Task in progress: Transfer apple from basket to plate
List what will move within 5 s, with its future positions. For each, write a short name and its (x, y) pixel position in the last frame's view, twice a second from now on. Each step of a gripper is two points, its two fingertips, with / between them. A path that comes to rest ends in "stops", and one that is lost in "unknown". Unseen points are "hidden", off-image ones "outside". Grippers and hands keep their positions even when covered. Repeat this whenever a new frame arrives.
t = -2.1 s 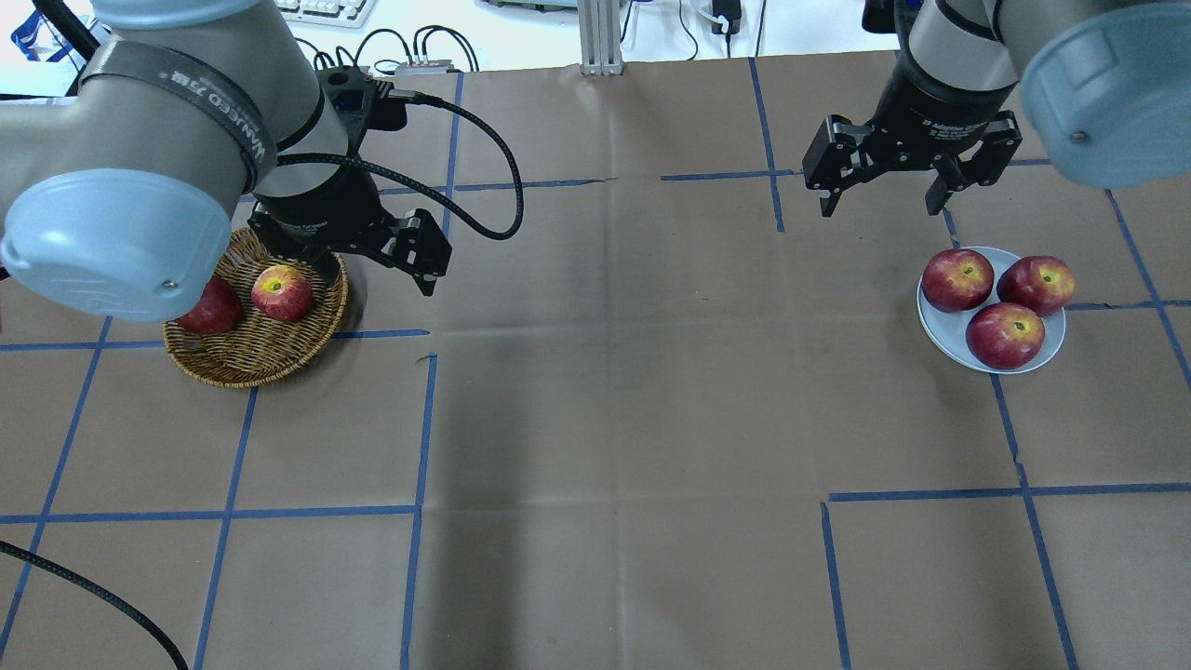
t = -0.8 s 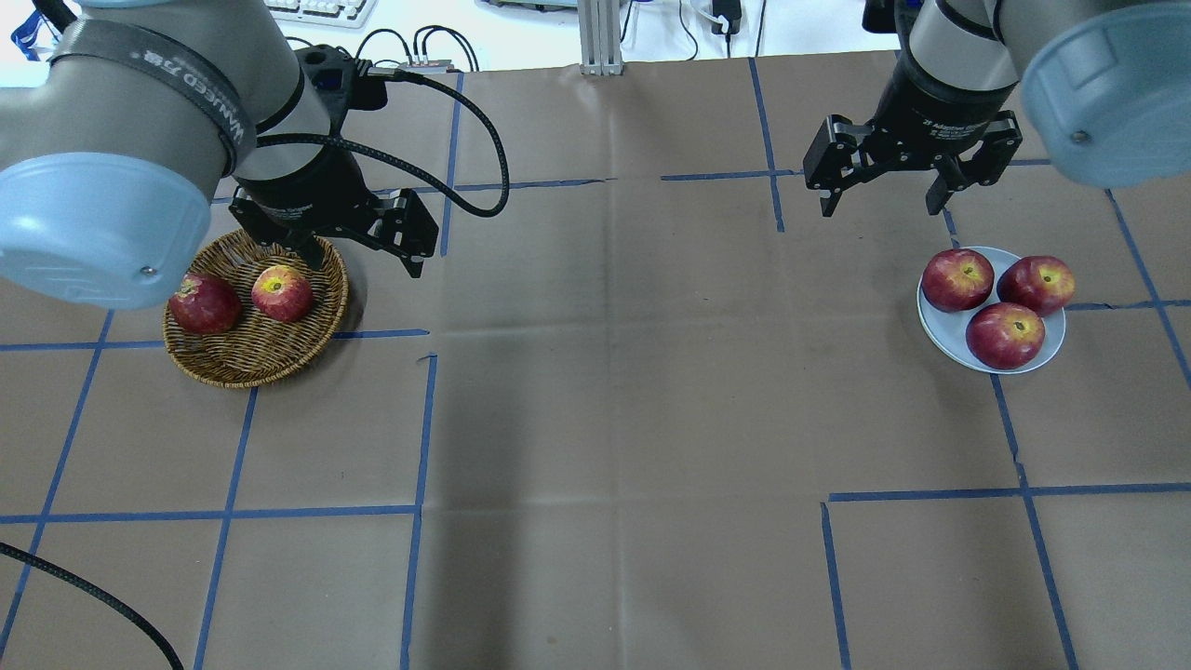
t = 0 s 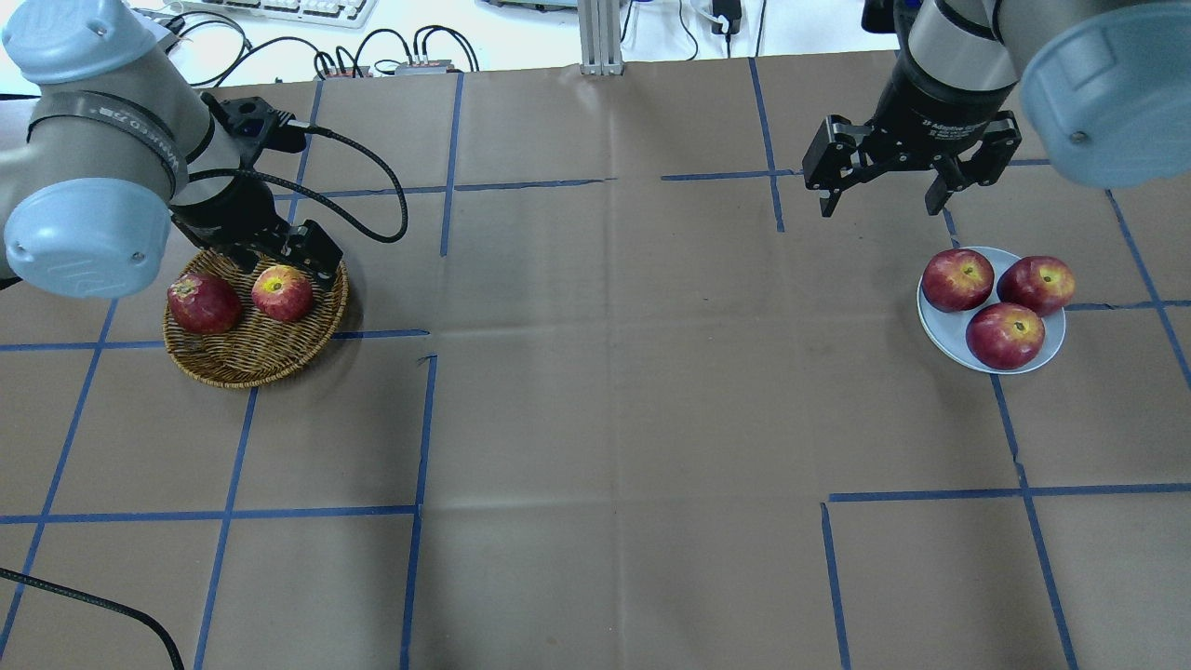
red-yellow apple: (281, 292) (281, 292) (281, 292) (280, 293) (277, 294) (324, 291) (405, 286) (486, 281) (568, 287) (601, 300) (608, 306)
robot's left gripper: (258, 267)/(329, 282) (256, 252)/(318, 270) (252, 261)/(307, 282) (261, 283)/(314, 302) (267, 293)/(314, 309) (273, 294)/(304, 305) (306, 276)/(341, 283) (447, 275)/(484, 279) (556, 289)/(593, 291) (584, 304)/(620, 307) (590, 307)/(626, 310)

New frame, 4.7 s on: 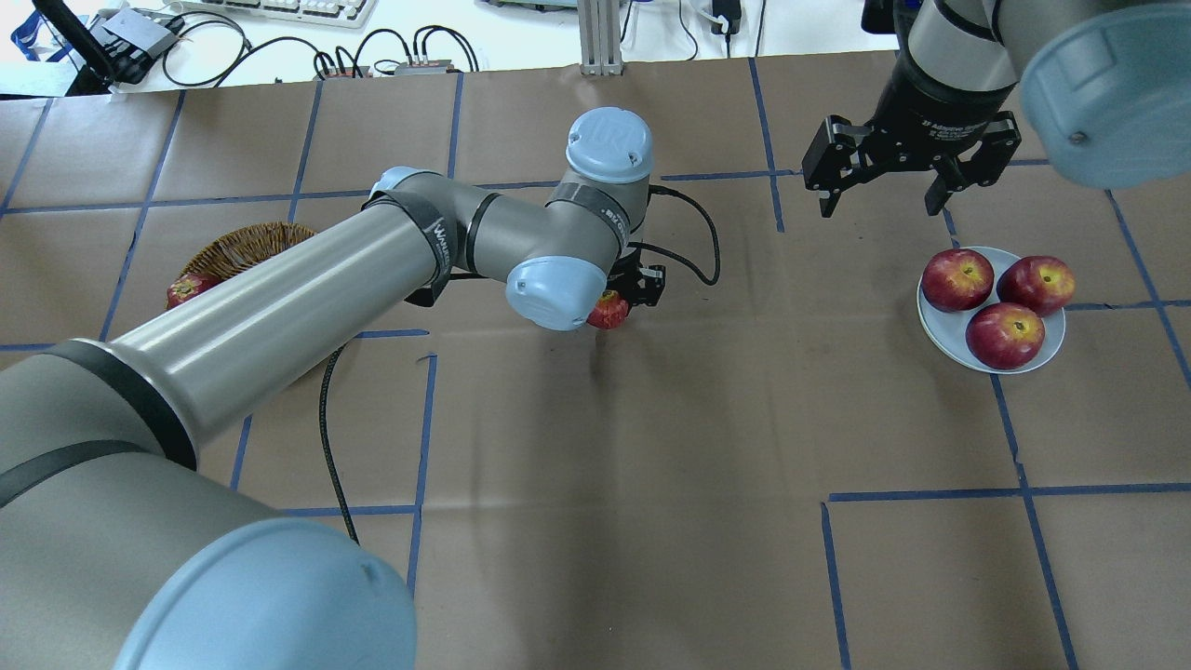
robot's left gripper: (586, 306)/(622, 309) (590, 307)/(628, 310) (588, 307)/(631, 310) (578, 300)/(641, 304) (532, 261)/(602, 265) (390, 224)/(473, 229) (263, 241)/(355, 244) (241, 224)/(334, 230) stops
robot's right gripper: (828, 208)/(925, 207) (828, 208)/(925, 207) (828, 208)/(925, 208) (828, 208)/(925, 208) (829, 208)/(925, 207) (826, 208)/(922, 208) (766, 203)/(857, 208) (634, 229)/(710, 236) (595, 273)/(662, 277) (594, 295)/(658, 299) (590, 289)/(653, 293)

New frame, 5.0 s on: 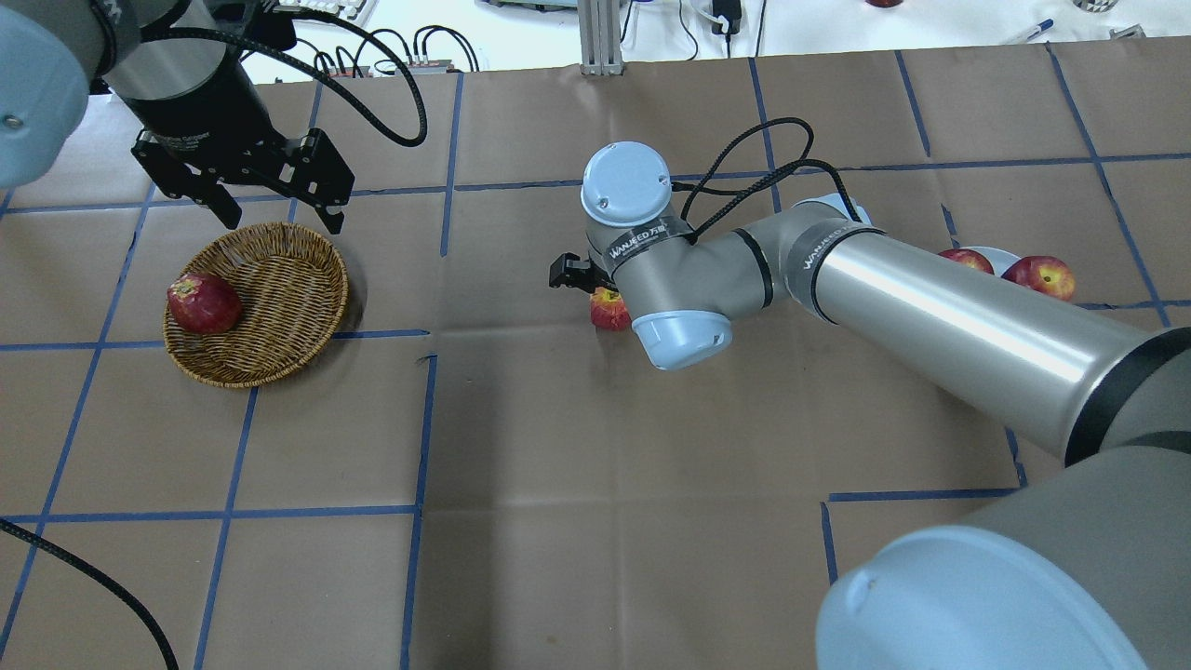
red-yellow apple: (612, 305) (612, 307) (611, 307) (609, 306) (655, 281) (722, 246) (789, 211) (891, 222) (1011, 257) (1036, 273) (1033, 278)
robot's right gripper: (590, 290)/(654, 294) (588, 296)/(650, 299) (586, 299)/(649, 302) (582, 298)/(644, 301) (586, 294)/(636, 297) (601, 265)/(635, 267) (719, 206)/(758, 205) (912, 213)/(953, 207) (1003, 265)/(1042, 258) (1002, 276)/(1040, 269) (999, 282)/(1037, 275)

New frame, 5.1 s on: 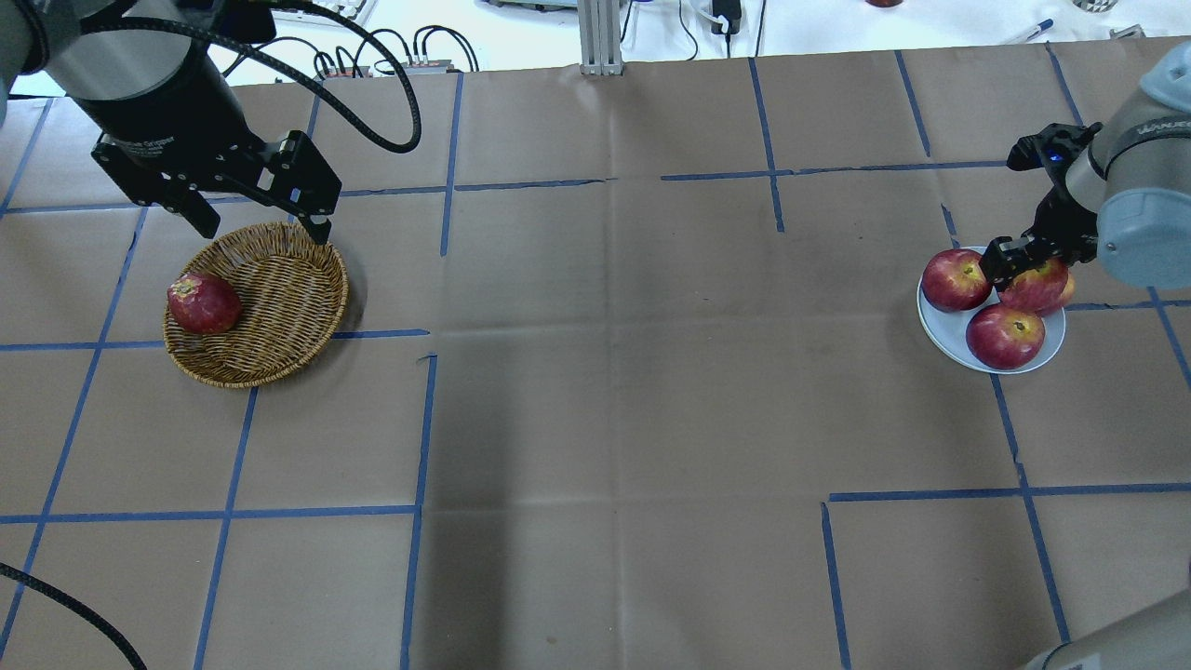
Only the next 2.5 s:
robot's left gripper: (220, 231)/(322, 236) (219, 228)/(321, 233) (223, 228)/(325, 231) (223, 233)/(325, 236) (228, 231)/(329, 234) (242, 243)/(341, 245)
robot's right gripper: (999, 283)/(1036, 275) (995, 277)/(1056, 265) (1019, 231)/(1096, 215) (986, 177)/(1071, 162) (866, 184)/(960, 175) (843, 192)/(940, 188)

